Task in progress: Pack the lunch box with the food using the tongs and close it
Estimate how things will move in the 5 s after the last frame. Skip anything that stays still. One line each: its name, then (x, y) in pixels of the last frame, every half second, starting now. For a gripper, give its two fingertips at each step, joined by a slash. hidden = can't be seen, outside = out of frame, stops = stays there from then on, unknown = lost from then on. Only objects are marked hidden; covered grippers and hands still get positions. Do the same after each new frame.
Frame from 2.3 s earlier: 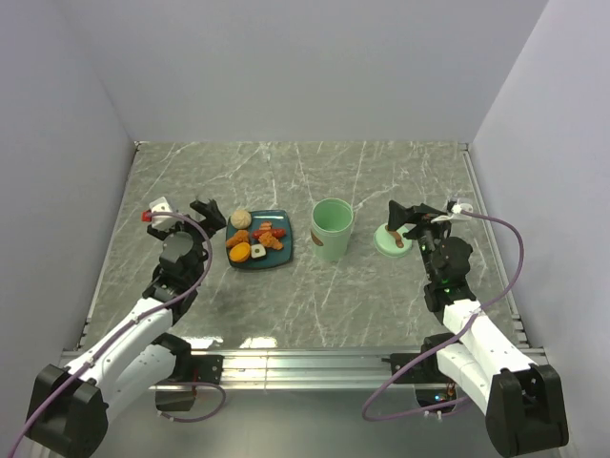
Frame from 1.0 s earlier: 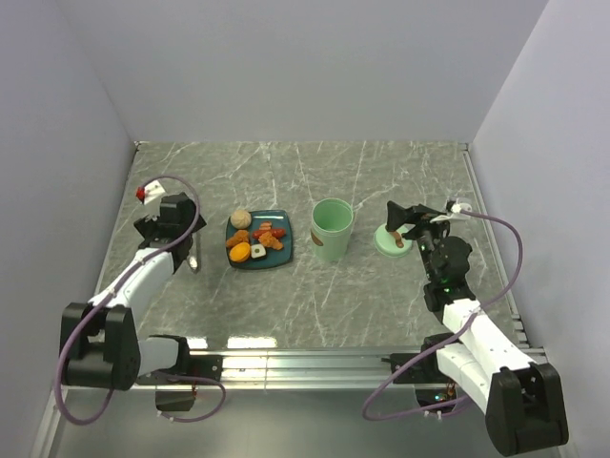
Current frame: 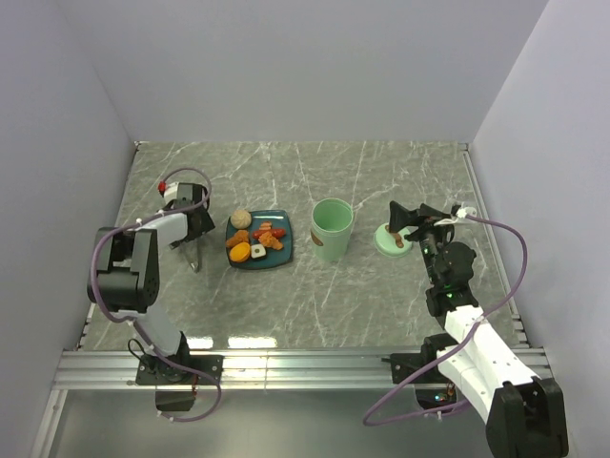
metal tongs: (192, 239) (197, 232) (205, 224) (223, 220) (231, 234) (233, 242) (237, 244) (243, 238) (251, 235) (259, 240) (262, 245)
beige steamed bun: (240, 219) (240, 219) (240, 219) (240, 219) (240, 217) (242, 215) (264, 213) (275, 217) (278, 220) stops
robot's left gripper: (177, 243)/(202, 230) (178, 242)/(190, 236) (193, 228)/(208, 223) (215, 226)/(229, 223) (223, 242)/(238, 239) (221, 244)/(237, 242) (230, 246)/(232, 246) (230, 241)/(232, 241) (244, 236)/(258, 236) (250, 248)/(266, 249) (253, 248)/(269, 250)

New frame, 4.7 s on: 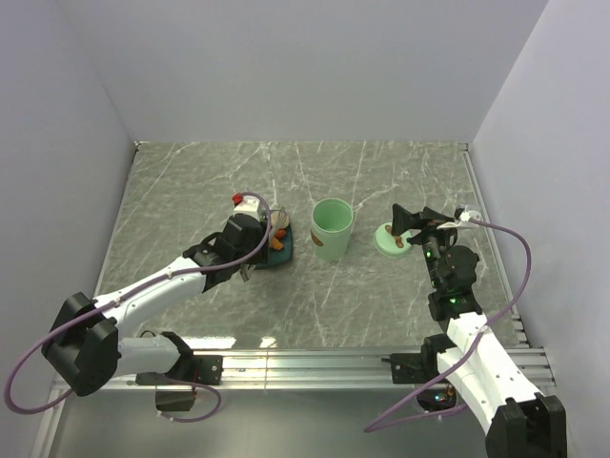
metal tongs: (261, 241) (263, 246) (260, 241) (256, 229) (274, 224) (288, 227) (287, 225) (258, 213) (255, 247) (259, 254) (264, 266)
beige steamed bun: (279, 219) (280, 221) (278, 216) (277, 201) (302, 196) (322, 208) (326, 232) hidden hidden hidden hidden
robot's left gripper: (251, 247)/(268, 248) (256, 249)/(266, 250) (256, 243)/(262, 244) (251, 232)/(257, 232) (274, 229)/(279, 230) (284, 231)/(293, 234) (283, 229)/(295, 233) (250, 226)/(264, 225) (241, 247)/(260, 247) (246, 256)/(265, 256) (250, 265)/(267, 267)

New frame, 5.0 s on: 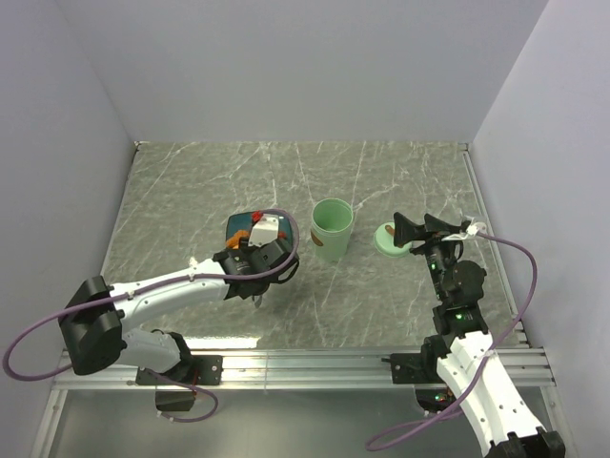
metal tongs: (264, 266) (266, 270) (266, 270) (256, 253) (262, 236) (290, 229) (303, 233) (299, 234) (249, 232) (245, 243) (246, 252)
fried chicken wing: hidden hidden (274, 243) (274, 226) (286, 207) (322, 203) (334, 213) (336, 228) hidden hidden hidden
robot's left gripper: (250, 265)/(268, 267) (253, 271)/(270, 273) (256, 270)/(265, 271) (252, 255)/(261, 256) (259, 239)/(268, 240) (288, 235)/(297, 238) (299, 240)/(308, 243) (296, 236)/(313, 243) (241, 239)/(260, 239) (235, 253)/(254, 253) (229, 260)/(248, 260)

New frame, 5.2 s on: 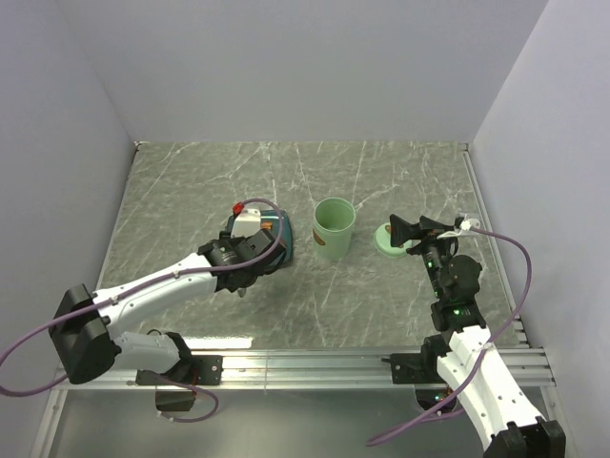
metal tongs: (247, 257) (248, 258) (246, 256) (245, 264) (247, 274) (245, 273) (248, 258) (270, 233) (295, 218) (293, 223) (265, 241)
round orange food piece: hidden hidden hidden hidden hidden hidden (266, 222) (293, 206) (325, 200) (328, 218) hidden
robot's left gripper: (230, 260)/(250, 261) (234, 259)/(247, 260) (234, 257)/(244, 257) (235, 264)/(252, 264) (237, 274)/(250, 275) (240, 275)/(247, 276) (237, 262)/(243, 263) (273, 228)/(278, 230) (298, 224)/(303, 226) (295, 224)/(311, 230) (252, 243)/(270, 244)

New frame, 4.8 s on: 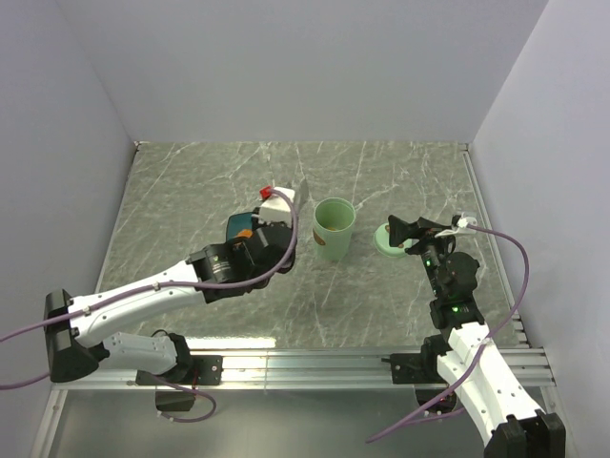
metal tongs: (279, 226) (254, 257) (255, 272) (258, 277) (259, 278) (257, 270) (262, 253) (285, 229) (298, 224) stops
sushi roll piece: hidden hidden hidden hidden hidden hidden hidden (318, 190) (323, 195) (330, 207) (336, 223)
robot's left gripper: (275, 228)/(291, 232) (246, 262)/(264, 263) (242, 272)/(262, 273) (248, 277)/(266, 279) (251, 278)/(263, 280) (246, 275)/(257, 276) (255, 260)/(266, 261) (282, 224)/(293, 227) (298, 229)/(307, 233) (298, 229)/(308, 234) (299, 229)/(314, 237)

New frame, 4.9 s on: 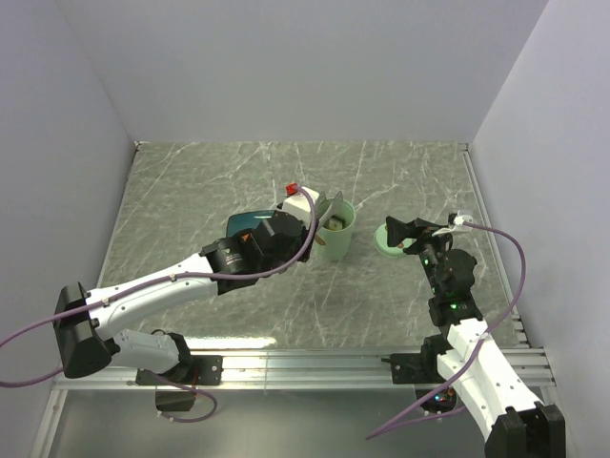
metal tongs: (307, 230) (282, 223) (261, 237) (248, 249) (247, 254) (245, 250) (245, 243) (251, 242) stops
robot's left gripper: (299, 230)/(313, 237) (281, 226)/(297, 230) (234, 246)/(252, 248) (235, 253)/(252, 256) (232, 255)/(248, 258) (237, 257)/(244, 259) (234, 245)/(239, 246) (239, 241)/(244, 241) (227, 237)/(249, 238) (212, 216)/(247, 214) (209, 214)/(242, 210)
robot's right gripper: (388, 216)/(415, 218) (388, 217)/(415, 218) (385, 218)/(412, 219) (384, 218)/(411, 219) (384, 218)/(411, 219) (384, 218)/(411, 219) (384, 218)/(411, 219) (384, 218)/(411, 219) (373, 222)/(398, 219) (312, 250)/(333, 232) (279, 255)/(290, 246)

